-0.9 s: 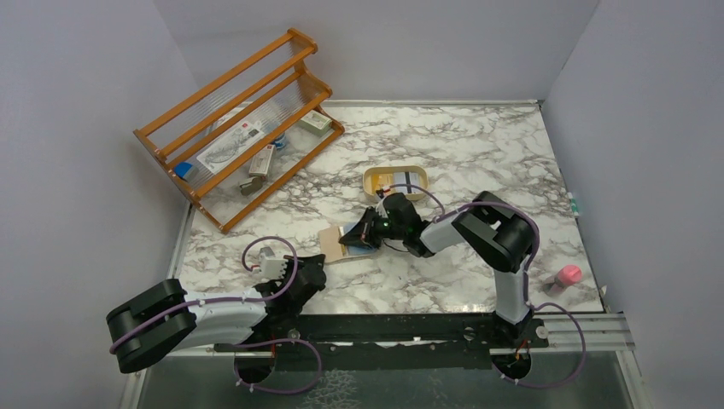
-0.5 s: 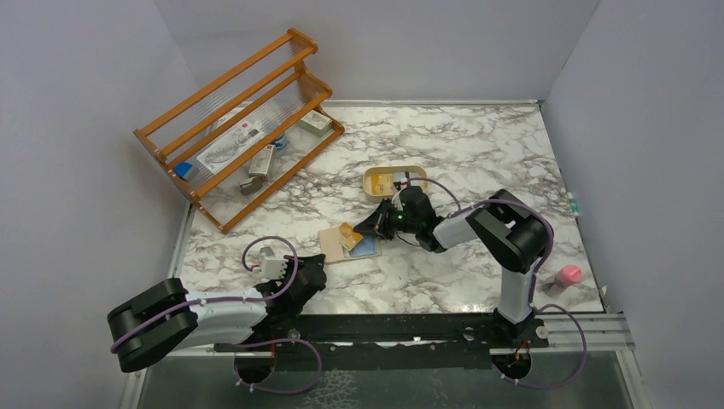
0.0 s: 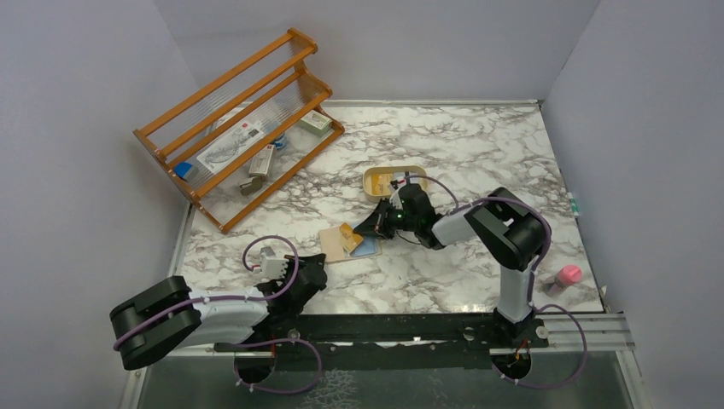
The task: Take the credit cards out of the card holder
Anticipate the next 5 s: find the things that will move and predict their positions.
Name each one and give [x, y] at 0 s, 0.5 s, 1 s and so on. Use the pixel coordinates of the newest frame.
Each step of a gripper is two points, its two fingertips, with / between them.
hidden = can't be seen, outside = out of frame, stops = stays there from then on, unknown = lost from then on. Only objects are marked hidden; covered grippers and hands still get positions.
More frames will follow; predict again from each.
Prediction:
gold credit card: [351, 237] [351, 235] [353, 237] [386, 178] [384, 181] stops
robot's left gripper: [323, 256]/[323, 256] [323, 256]/[323, 256] [323, 256]/[323, 256] [321, 257]/[321, 257] [319, 258]/[319, 258] [320, 258]/[320, 258] [320, 258]/[320, 258] [320, 258]/[320, 258] [314, 262]/[323, 244] [313, 231]/[340, 215] [311, 181]/[339, 178]
robot's right gripper: [354, 231]/[355, 232] [343, 235]/[345, 237] [351, 238]/[352, 238] [385, 182]/[385, 182] [386, 182]/[386, 182] [379, 181]/[379, 181] [373, 179]/[382, 184] [381, 159]/[401, 163] [397, 171]/[425, 172] [409, 196]/[437, 196] [404, 201]/[431, 198]

